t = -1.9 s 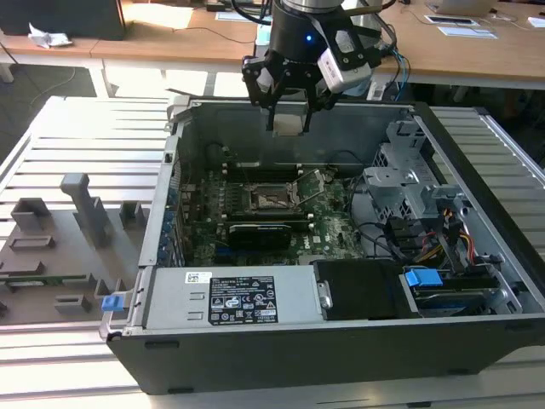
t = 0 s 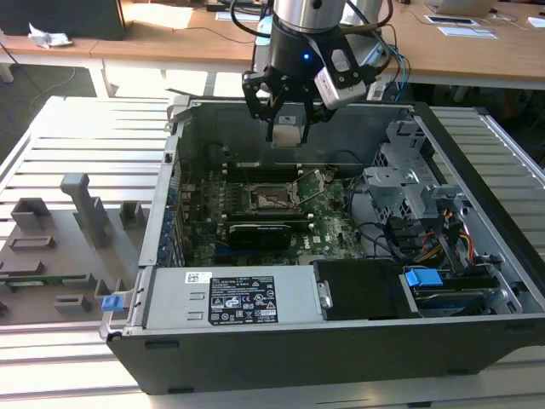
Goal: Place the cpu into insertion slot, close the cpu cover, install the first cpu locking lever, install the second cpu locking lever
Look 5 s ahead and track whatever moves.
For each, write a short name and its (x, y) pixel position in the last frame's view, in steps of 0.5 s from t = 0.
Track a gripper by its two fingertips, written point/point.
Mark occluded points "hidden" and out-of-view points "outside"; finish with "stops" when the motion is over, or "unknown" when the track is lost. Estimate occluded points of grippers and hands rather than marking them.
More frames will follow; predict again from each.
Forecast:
silver CPU chip: (286, 136) (286, 140) (285, 146) (285, 149) (284, 154) (284, 159) (284, 160) (283, 160) (283, 160) (282, 164) (282, 168)
black two-finger gripper: (268, 140)/(304, 141) (268, 144)/(304, 145) (267, 149)/(302, 151) (267, 153)/(302, 155) (267, 157)/(301, 159) (267, 163)/(301, 164) (267, 163)/(301, 164) (267, 163)/(300, 164) (267, 163)/(300, 164) (266, 167)/(299, 168) (266, 170)/(298, 171)

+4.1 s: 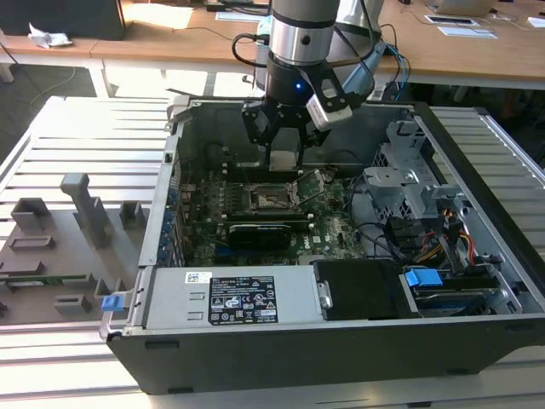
silver CPU chip: (283, 161) (282, 165) (281, 169) (281, 172) stops
black two-finger gripper: (267, 164)/(300, 165) (266, 168)/(299, 169) (266, 171)/(298, 172) (265, 175)/(297, 175) (265, 177)/(296, 178) (265, 177)/(296, 178) stops

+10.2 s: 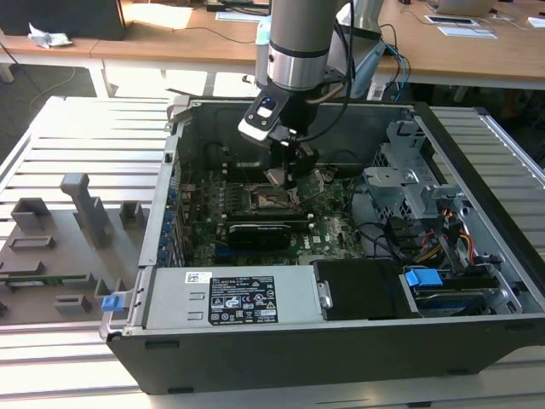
black two-finger gripper: (272, 167)/(289, 188) (273, 167)/(288, 188) (274, 167)/(288, 188) (275, 166)/(287, 189) (276, 166)/(287, 189) (277, 166)/(286, 189) (279, 166)/(285, 189) (280, 167)/(284, 189) stops

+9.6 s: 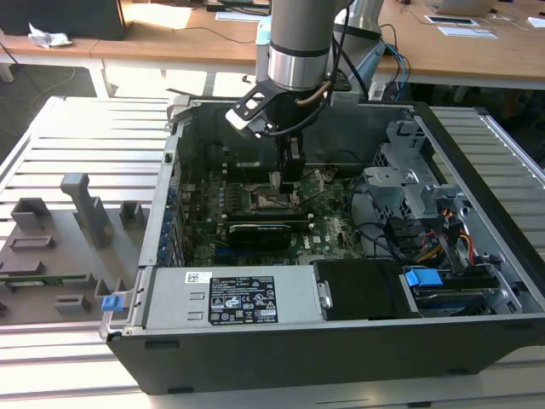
silver CPU chip: (284, 180) (284, 181) (284, 182) (284, 184) (284, 185) (284, 187) (284, 189) (283, 189) (279, 188) (273, 188) (273, 190)
black two-finger gripper: (280, 170)/(286, 193) (280, 171)/(286, 194) (280, 172)/(286, 195) (280, 174)/(286, 196) (280, 176)/(286, 198) (280, 178)/(286, 200) (280, 179)/(285, 201) (280, 180)/(285, 202) (276, 179)/(280, 201) (271, 179)/(275, 201) (271, 181)/(275, 202)

